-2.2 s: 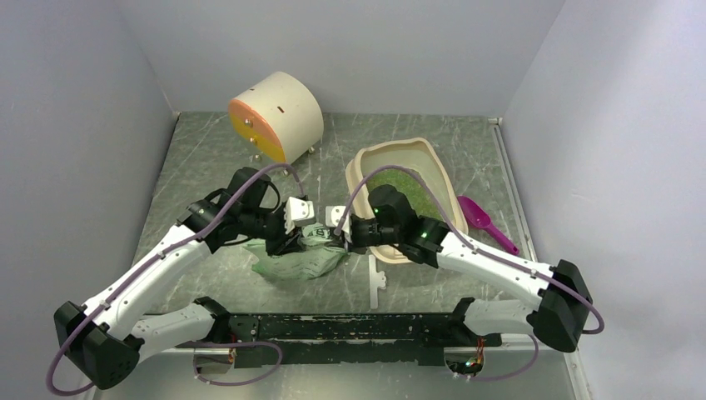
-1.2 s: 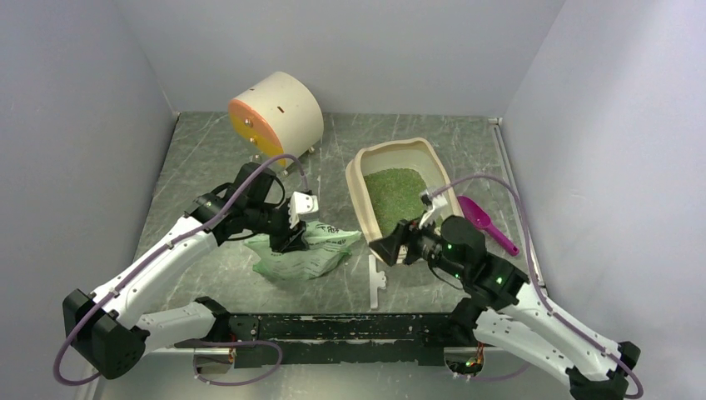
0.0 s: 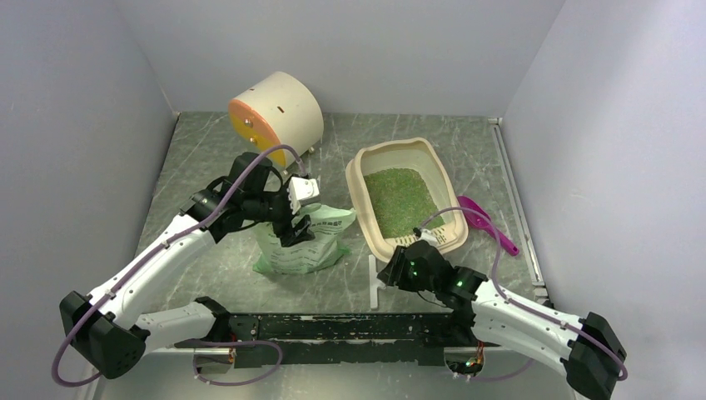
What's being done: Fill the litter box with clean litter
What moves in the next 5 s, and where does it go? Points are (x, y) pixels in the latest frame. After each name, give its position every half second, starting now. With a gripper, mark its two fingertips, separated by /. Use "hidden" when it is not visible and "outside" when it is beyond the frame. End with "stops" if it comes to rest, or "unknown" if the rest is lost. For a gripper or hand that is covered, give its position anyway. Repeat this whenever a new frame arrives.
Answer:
green litter bag: (302, 240) (302, 233) (300, 220) stops
white bag clip: (375, 281) (375, 281) (374, 281) (370, 281) (362, 283) (348, 242) (342, 226) (343, 221) (346, 216) (349, 210) (352, 205)
robot's left gripper: (309, 210)/(315, 236) (307, 201)/(315, 230) (305, 196)/(314, 227) (304, 195)/(314, 225) (300, 191)/(319, 217) (309, 194)/(327, 203) (327, 202)/(346, 204) (336, 199)/(341, 199) (330, 191)/(334, 192) (329, 193)/(334, 193) (324, 192)/(339, 194)
robot's right gripper: (379, 274)/(391, 277) (377, 271)/(386, 273) (377, 274)/(384, 275) (376, 272)/(377, 272) (367, 274)/(367, 274) (352, 231)/(353, 231) (347, 213)/(347, 213) (340, 219)/(344, 217) (341, 212)/(359, 204) (334, 217)/(341, 212) (338, 213)/(338, 213)

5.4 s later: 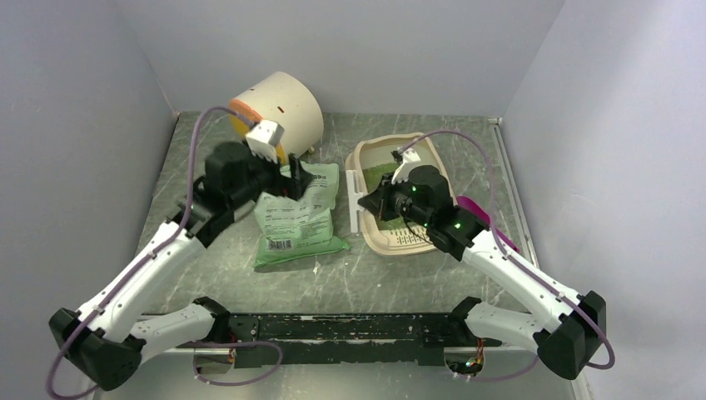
green litter bag: (298, 215) (298, 215) (298, 215) (297, 216) (297, 216) (297, 217) (297, 219) (299, 234) (301, 248) stops
white bag clip: (354, 201) (372, 200) (372, 205) (372, 206) (372, 207) (371, 207) (368, 202) (355, 201) (342, 203) (326, 199) (317, 198)
robot's left gripper: (284, 165)/(313, 177) (287, 169)/(303, 193) (295, 161)/(305, 186) (295, 174)/(300, 195) (297, 184)/(299, 195) (297, 181)/(298, 188) (296, 185)/(296, 186) (305, 224)/(305, 224) (305, 231)/(305, 232) stops
robot's right gripper: (363, 200)/(363, 200) (380, 202)/(380, 201) (380, 203)/(381, 203) (378, 206)/(379, 206) (378, 206)/(379, 206) (378, 207)/(379, 206) (375, 202)/(376, 201) (368, 190)/(369, 189) (352, 199)/(352, 198) (336, 199)/(336, 198) (325, 193)/(326, 192)

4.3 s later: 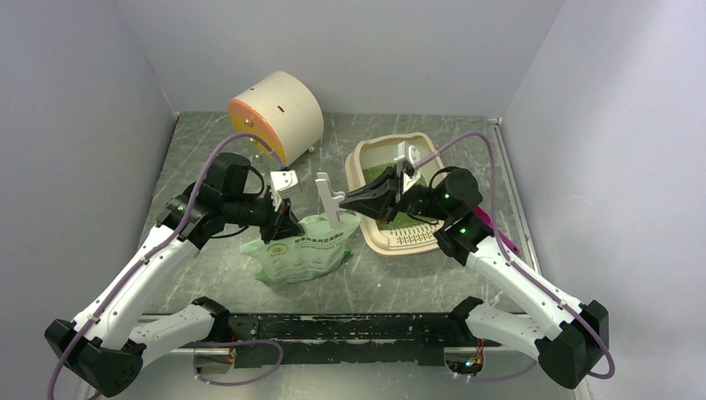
white bag clip: (330, 200) (320, 198) (312, 201) (317, 211) (321, 220) (324, 222) (327, 223) (328, 222) stops
robot's right gripper: (341, 199)/(341, 198) (327, 194)/(327, 194) (321, 197)/(321, 196) (325, 202)/(325, 201) (331, 216)/(331, 215) (340, 215)/(340, 213) (337, 220)/(336, 218) (344, 214)/(347, 197) (338, 234)/(337, 196) (333, 230)/(332, 219) (337, 219)/(337, 218)

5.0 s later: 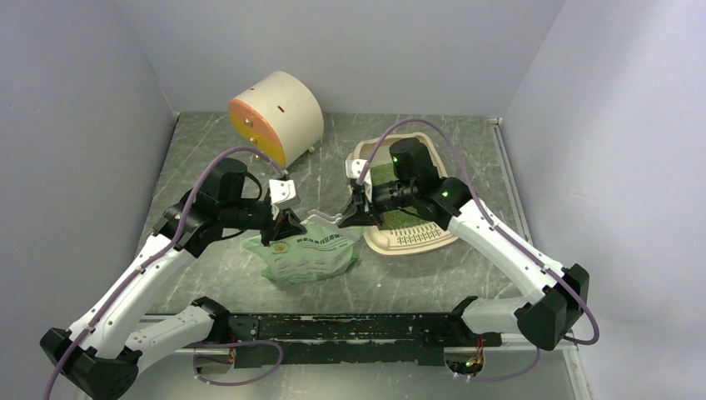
white bag clip: (333, 224) (334, 222) (349, 220) (373, 219) (380, 259) (380, 267) (364, 234) (354, 216) (369, 210) (369, 220) (363, 220)
robot's left gripper: (306, 229)/(306, 230) (307, 229)/(307, 230) (305, 231)/(305, 232) (305, 228)/(305, 229) (304, 223)/(304, 224) (307, 233)/(307, 234) (309, 236)/(310, 239) (319, 226)/(320, 239) (314, 227)/(314, 228) (309, 230)/(311, 234) (306, 232)/(309, 242)
robot's right gripper: (338, 219)/(338, 217) (339, 219)/(339, 217) (343, 197)/(343, 194) (380, 191)/(381, 188) (385, 286)/(387, 286) (385, 254)/(386, 253) (371, 221)/(373, 220) (357, 215)/(359, 214) (364, 209)/(366, 208) (375, 217)/(376, 214) (359, 250)/(359, 247)

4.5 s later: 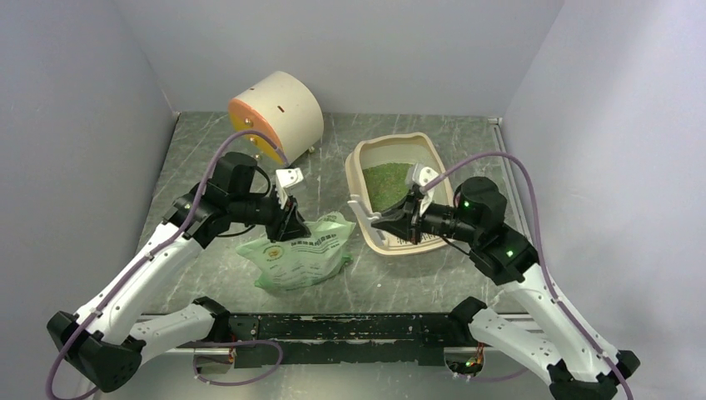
white bag clip: (368, 221) (363, 220) (357, 219) (365, 204) (373, 189) (364, 207) (356, 226) (358, 224) (360, 222) (361, 228) (361, 237)
robot's left gripper: (310, 229)/(311, 234) (306, 232)/(309, 242) (308, 230)/(310, 239) (304, 219)/(304, 220) (305, 221)/(305, 222) (309, 245)/(309, 246) (300, 239)/(301, 239) (304, 250)/(304, 251) (314, 249)/(314, 250) (319, 247)/(319, 247) (312, 251)/(312, 251)
robot's right gripper: (373, 218)/(374, 216) (358, 251)/(358, 248) (361, 218)/(362, 216) (370, 206)/(372, 203) (376, 189)/(378, 187) (360, 185)/(361, 184) (358, 222)/(359, 220) (360, 221)/(361, 220) (362, 218)/(363, 216) (362, 220)/(363, 218) (365, 233)/(366, 230)

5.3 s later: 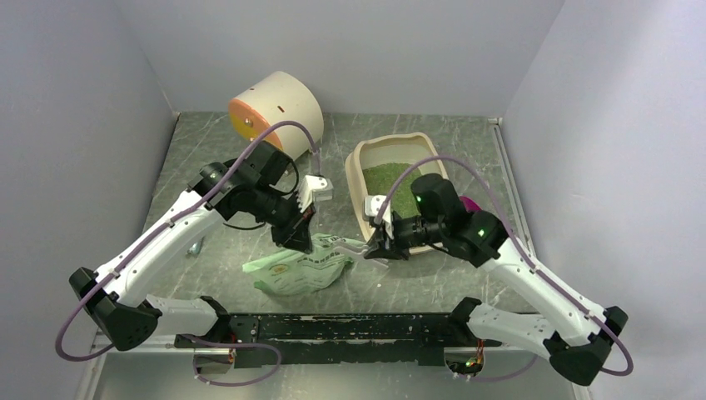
green litter bag: (302, 264) (302, 262) (301, 261) (300, 259) (299, 255) (299, 255) (298, 255) (298, 255) (296, 253) stops
white bag clip: (360, 252) (361, 231) (363, 210) (369, 222) (375, 236) (377, 233) (375, 230) (375, 227) (376, 236) (374, 243) (371, 237)
robot's left gripper: (312, 251)/(312, 251) (314, 241)/(314, 241) (311, 244)/(311, 244) (307, 238)/(307, 238) (303, 237)/(303, 237) (302, 237)/(302, 237) (301, 236)/(301, 237) (301, 236)/(301, 236) (295, 227)/(295, 227) (291, 224)/(291, 224) (291, 223)/(291, 223)
robot's right gripper: (365, 252)/(365, 249) (342, 242)/(342, 239) (370, 210)/(372, 208) (378, 203)/(379, 201) (380, 235)/(381, 232) (385, 229)/(385, 226) (380, 228)/(380, 225) (379, 226)/(379, 223) (384, 233)/(385, 231) (375, 246)/(377, 245) (374, 234)/(376, 233)

